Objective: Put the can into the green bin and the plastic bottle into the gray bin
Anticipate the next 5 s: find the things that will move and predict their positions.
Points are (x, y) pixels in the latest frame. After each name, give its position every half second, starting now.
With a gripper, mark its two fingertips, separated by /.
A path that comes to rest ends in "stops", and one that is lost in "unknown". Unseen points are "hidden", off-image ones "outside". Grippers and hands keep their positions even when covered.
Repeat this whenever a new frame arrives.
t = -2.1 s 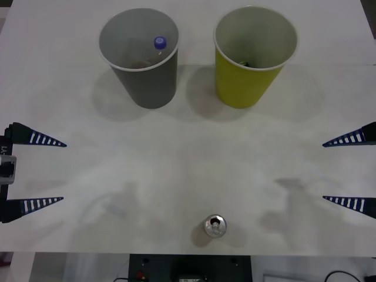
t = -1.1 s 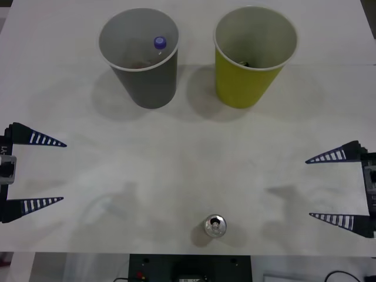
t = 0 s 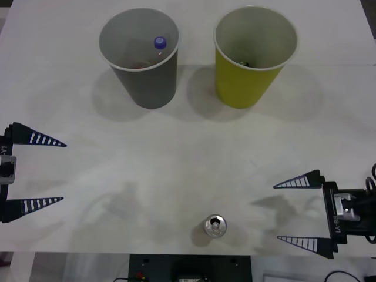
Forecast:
black Pepsi can: (215, 226) (215, 226) (215, 226) (215, 226) (215, 226) (215, 226) (213, 226) (215, 218) (225, 202) (245, 175) (265, 150)
robot's right gripper: (281, 236)/(276, 189) (261, 241)/(259, 196) (240, 244)/(238, 200) (221, 245)/(221, 202) (205, 247)/(205, 205) (201, 244)/(202, 205) (201, 228)/(201, 221) (202, 222)/(203, 218) (214, 207)/(214, 203) (236, 179)/(237, 176) (251, 152)/(253, 150)

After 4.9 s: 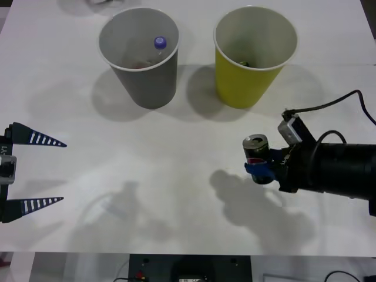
black Pepsi can: (258, 159) (283, 123) (305, 74) (300, 28) (283, 26) (267, 31) (250, 50) (249, 69) stops
robot's right gripper: (247, 160)/(249, 158) (270, 125)/(272, 124) (294, 72)/(297, 70) (287, 25)/(290, 23) (270, 15)/(273, 13) (263, 30)/(266, 28) (254, 38)/(273, 23) (253, 17)/outside (277, 44)/(300, 9) (299, 92)/(312, 47) (316, 128)/(321, 79)

